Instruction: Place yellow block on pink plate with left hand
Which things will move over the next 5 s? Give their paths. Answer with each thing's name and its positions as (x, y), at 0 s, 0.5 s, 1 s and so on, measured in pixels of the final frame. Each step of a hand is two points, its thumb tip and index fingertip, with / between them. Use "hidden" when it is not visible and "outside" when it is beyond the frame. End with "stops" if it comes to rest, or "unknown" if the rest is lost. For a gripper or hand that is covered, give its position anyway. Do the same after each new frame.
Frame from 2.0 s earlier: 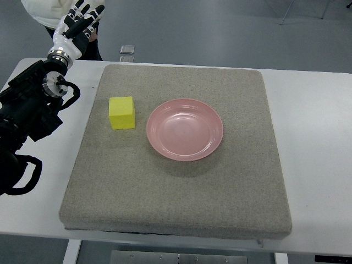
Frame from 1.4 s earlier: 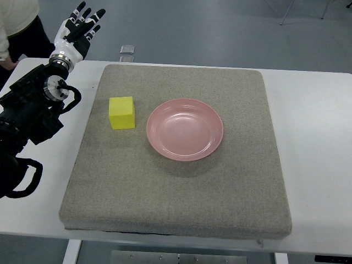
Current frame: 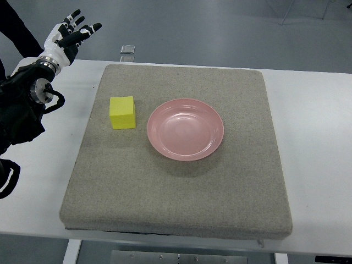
five-fingered robot hand: (101, 25)/(79, 11) (106, 55)/(109, 21) (108, 76)/(121, 46) (110, 97)/(134, 72) (110, 114)/(143, 93) (107, 120)/(140, 99) (105, 122)/(139, 102) (105, 115)/(135, 95) (103, 101)/(125, 83) (103, 84)/(126, 65) (108, 108)/(132, 92)

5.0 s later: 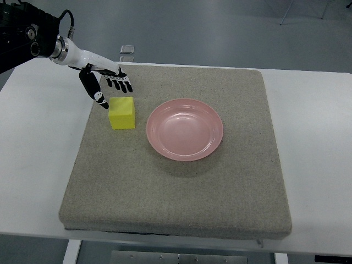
yellow block: (122, 113) (123, 114) (122, 115) (120, 117) (119, 113) (123, 102) (138, 91) (169, 100) (180, 113) (179, 120) (179, 122)
five-fingered robot hand: (107, 108)/(131, 91) (114, 119)/(139, 103) (114, 123)/(138, 107) (113, 125)/(135, 110) (115, 120)/(133, 108) (119, 109)/(136, 97) (134, 99)/(152, 87) (165, 108)/(184, 97) (174, 121)/(194, 111) (174, 128)/(193, 118) (178, 123)/(204, 108)

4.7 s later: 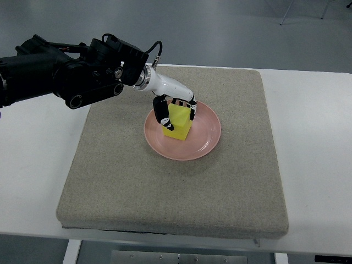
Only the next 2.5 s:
five-fingered robot hand: (172, 129)/(191, 119) (180, 119)/(211, 101) (184, 107)/(220, 82) (169, 83)/(185, 58) (155, 59)/(149, 35) (144, 40)/(122, 16)

